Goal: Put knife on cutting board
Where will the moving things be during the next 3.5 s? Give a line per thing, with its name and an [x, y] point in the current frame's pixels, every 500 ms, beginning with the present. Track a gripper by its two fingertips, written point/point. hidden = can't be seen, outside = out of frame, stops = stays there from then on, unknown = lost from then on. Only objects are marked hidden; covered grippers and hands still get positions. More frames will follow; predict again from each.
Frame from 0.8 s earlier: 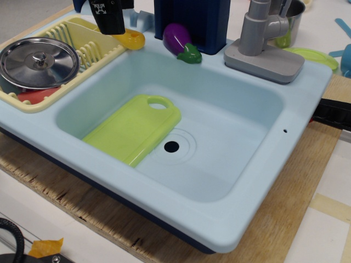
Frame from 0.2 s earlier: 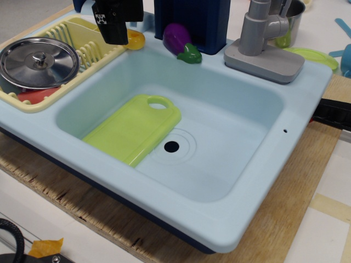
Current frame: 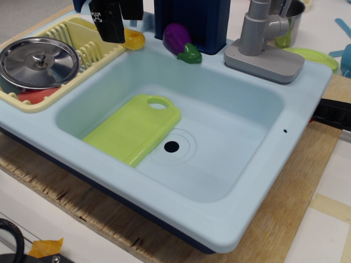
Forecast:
toy knife with yellow handle and white blade: [112, 32] [112, 32] [104, 41] [118, 47] [147, 70] [136, 92] [132, 92] [137, 105]
black robot gripper: [115, 41]/[135, 19] [117, 51]/[136, 29] [117, 58]/[130, 41] [135, 63]/[145, 48] [168, 86]/[173, 70] [167, 107]/[166, 92] [165, 105]/[158, 90] [167, 103]/[148, 78]

